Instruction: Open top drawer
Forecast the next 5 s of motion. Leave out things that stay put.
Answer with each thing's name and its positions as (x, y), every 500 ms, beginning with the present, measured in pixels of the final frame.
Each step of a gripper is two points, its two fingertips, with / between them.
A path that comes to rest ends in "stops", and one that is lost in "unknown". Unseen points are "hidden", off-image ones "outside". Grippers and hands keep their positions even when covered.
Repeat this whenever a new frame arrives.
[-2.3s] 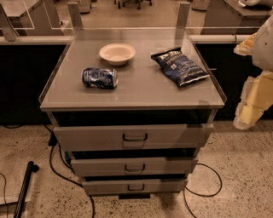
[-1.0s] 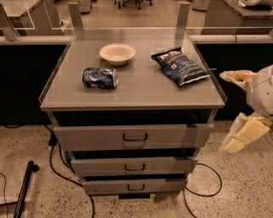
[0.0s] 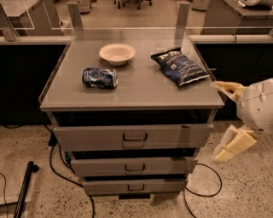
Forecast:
robot gripper: (211, 85)/(214, 160) (202, 98)/(204, 169) (195, 112)/(196, 176) (189, 111)/(188, 171) (183, 110)/(180, 166) (179, 112)/(176, 168) (175, 115)/(172, 169) (172, 116)/(169, 168) (171, 112)/(165, 161) (174, 115)/(167, 163) (173, 120)/(167, 158)

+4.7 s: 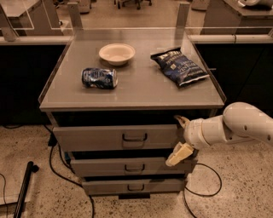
grey drawer with black handle: (134, 136) (134, 139) (134, 141) (133, 143) (133, 145) (133, 147) (133, 147) (133, 147) (133, 147) (133, 149) (133, 152)
robot gripper: (174, 117)/(168, 164) (172, 121)/(167, 155) (169, 126)/(166, 146) (168, 131)/(166, 142) (168, 134)/(166, 145) (169, 138)/(167, 148) (169, 139)/(167, 149) (169, 137)/(167, 150) (171, 132)/(166, 152) (171, 139)/(168, 155) (171, 146)/(170, 157)

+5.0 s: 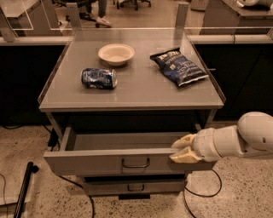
grey drawer with black handle: (133, 152) (133, 152) (133, 153) (133, 153) (133, 153) (133, 153) (133, 156) (133, 161) stops
robot gripper: (171, 146)/(170, 157) (173, 147)/(171, 158) (174, 149)/(172, 160) (175, 147)/(172, 162) (179, 140)/(173, 169) (178, 141)/(173, 167) (179, 150)/(176, 166) (182, 162)/(179, 175) (183, 166)/(180, 178) (184, 163)/(181, 177) (185, 161)/(181, 176)

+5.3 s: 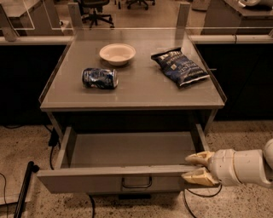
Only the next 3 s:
grey drawer with black handle: (133, 161) (133, 162) (133, 164) (133, 166) (133, 167) stops
robot gripper: (186, 159)/(182, 175) (186, 166)/(183, 179) (186, 170)/(183, 183) (188, 173)/(185, 185) (190, 176)/(187, 188) (191, 178)/(188, 191) (192, 178)/(189, 191)

